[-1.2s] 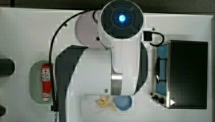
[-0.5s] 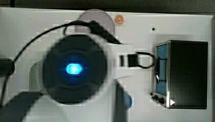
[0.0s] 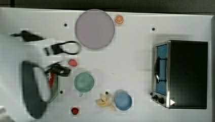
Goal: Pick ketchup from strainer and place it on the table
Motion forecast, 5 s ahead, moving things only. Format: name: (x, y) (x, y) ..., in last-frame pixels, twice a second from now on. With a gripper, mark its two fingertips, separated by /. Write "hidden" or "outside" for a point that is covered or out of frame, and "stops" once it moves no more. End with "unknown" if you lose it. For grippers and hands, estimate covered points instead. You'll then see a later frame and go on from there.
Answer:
red ketchup bottle: (47, 82) (47, 82) (47, 82) (47, 82) (47, 82) hidden (46, 80) (35, 77) (54, 60) (101, 57) (125, 58)
gripper: (65, 70)/(45, 61) (39, 82)/(20, 80) (38, 79)/(20, 79) (52, 83)/(36, 82) (54, 80)/(40, 79) (52, 75)/(41, 75) (51, 78)/(41, 78) (37, 74)/(25, 71) (57, 55)/(44, 52) (120, 46)/(108, 41) (142, 56)/(132, 50)

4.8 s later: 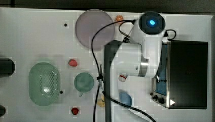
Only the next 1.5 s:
red ketchup bottle: (125, 58) hidden (109, 72) (109, 73)
gripper: (141, 54)/(130, 48) (133, 63)/(123, 58) (119, 69)/(109, 66) (117, 70)/(104, 66)

